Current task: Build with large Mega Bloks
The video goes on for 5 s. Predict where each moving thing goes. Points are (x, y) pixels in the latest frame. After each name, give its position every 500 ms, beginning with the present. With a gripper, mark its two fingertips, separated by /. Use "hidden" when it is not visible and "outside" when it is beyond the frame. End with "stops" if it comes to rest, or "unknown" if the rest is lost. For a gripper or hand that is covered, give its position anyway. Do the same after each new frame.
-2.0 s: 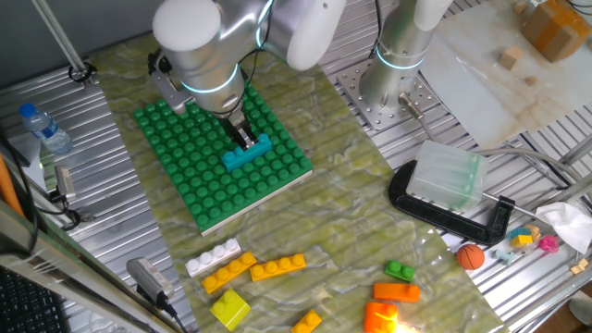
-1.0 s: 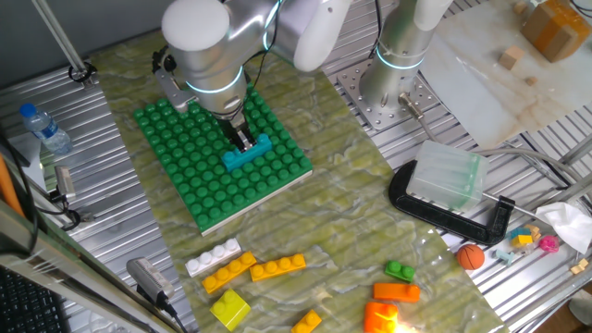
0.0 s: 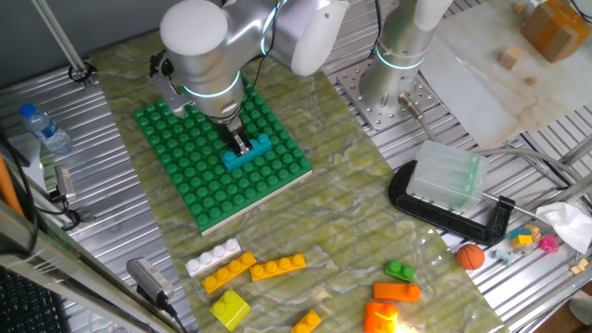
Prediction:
gripper: (237, 150)/(237, 150) (235, 152)/(235, 152) (235, 152)/(235, 152) (239, 148)/(239, 148) (242, 150)/(242, 150) (242, 178)/(242, 178) (250, 209)/(250, 208) (264, 240)/(257, 225) (272, 253)/(266, 237) (275, 261)/(269, 246) (274, 265)/(267, 250)

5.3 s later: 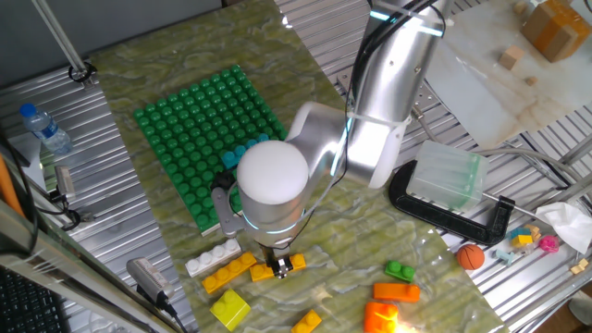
yellow four-stud brick: (278, 267) (278, 267) (278, 267) (278, 266) (278, 266) (278, 266) (278, 266) (277, 265) (276, 264) (271, 247) (264, 214)
gripper: (278, 267)/(272, 252) (276, 269)/(270, 254) (277, 272)/(272, 256) (277, 272)/(272, 257) (276, 272)/(271, 256) (277, 273)/(272, 258) (278, 274)/(273, 258) (278, 272)/(274, 260) (277, 271)/(273, 260) (272, 257)/(268, 246) (265, 216)/(260, 205)

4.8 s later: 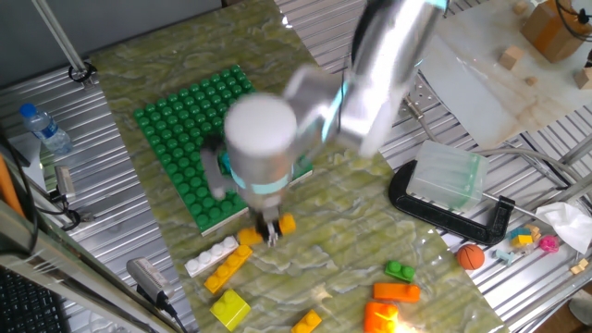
yellow four-stud brick: (266, 230) (260, 190) (253, 150) (250, 142) (247, 144) (248, 132) (246, 142) (245, 149) (247, 137) stops
gripper: (267, 235)/(263, 225) (263, 177)/(257, 167) (253, 142)/(247, 132) (250, 150)/(244, 141) (250, 149)/(244, 141) (250, 133)/(244, 124) (248, 147)/(241, 139) (247, 153)/(241, 145) (249, 143)/(243, 135) stops

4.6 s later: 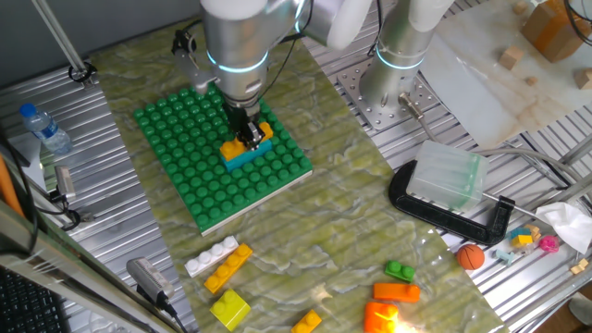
wooden cube: (586, 79) (583, 79) (582, 79) (582, 79) (582, 79) (580, 79) (576, 79) (575, 79) stops

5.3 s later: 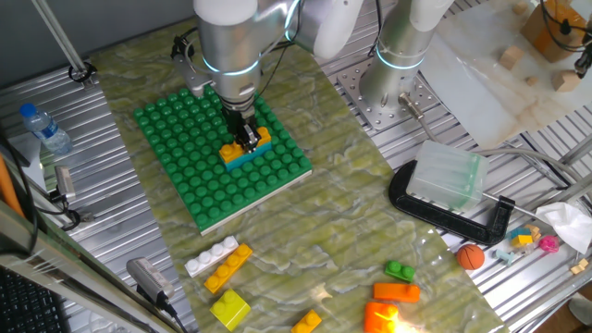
gripper: (247, 151)/(241, 143) (247, 152)/(241, 144) (247, 154)/(241, 146) (246, 154)/(241, 146) (247, 154)/(241, 146) (249, 154)/(234, 135) (250, 146)/(235, 126) (250, 148)/(234, 129) (249, 149)/(234, 129) (250, 148)/(234, 129) (259, 148)/(249, 134)

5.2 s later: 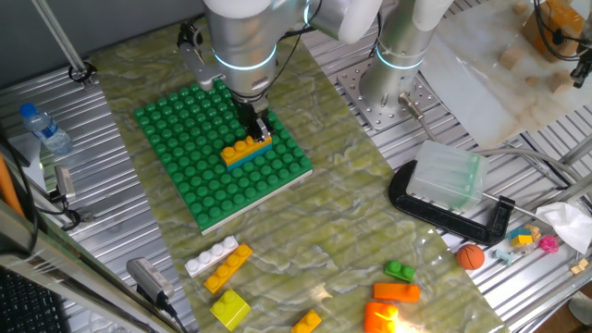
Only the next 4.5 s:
wooden cube: (561, 81) (561, 81) (561, 81) (560, 81) (560, 81) (559, 81) (558, 81) (556, 79) (550, 72) (546, 66)

